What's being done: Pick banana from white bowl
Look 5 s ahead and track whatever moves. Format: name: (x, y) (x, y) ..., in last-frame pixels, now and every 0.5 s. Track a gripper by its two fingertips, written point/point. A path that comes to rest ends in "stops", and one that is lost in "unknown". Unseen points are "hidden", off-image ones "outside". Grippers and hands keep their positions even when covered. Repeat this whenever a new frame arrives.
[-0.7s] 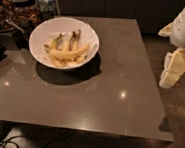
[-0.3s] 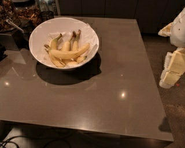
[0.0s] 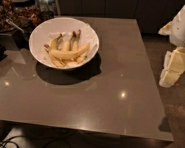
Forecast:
robot gripper: (164, 85)/(160, 33) (144, 72)/(140, 24) (132, 64)/(128, 19) (121, 59)/(117, 15) (107, 55)/(102, 14) (95, 52)/(90, 16) (87, 54)/(84, 21) (81, 55)/(79, 26) (76, 58)/(73, 33) (72, 61)/(69, 39) (72, 62)/(69, 45)

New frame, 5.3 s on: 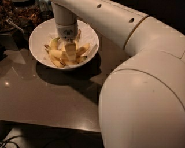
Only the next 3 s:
yellow banana: (69, 53) (69, 53) (70, 51) (71, 49) (72, 47) (66, 43) (63, 42)
robot gripper: (72, 61)/(70, 48) (73, 60)/(71, 50) (74, 58)/(72, 49) (75, 57)/(73, 47) (74, 55)/(73, 45) (70, 52)/(69, 41) (68, 52)/(66, 40)

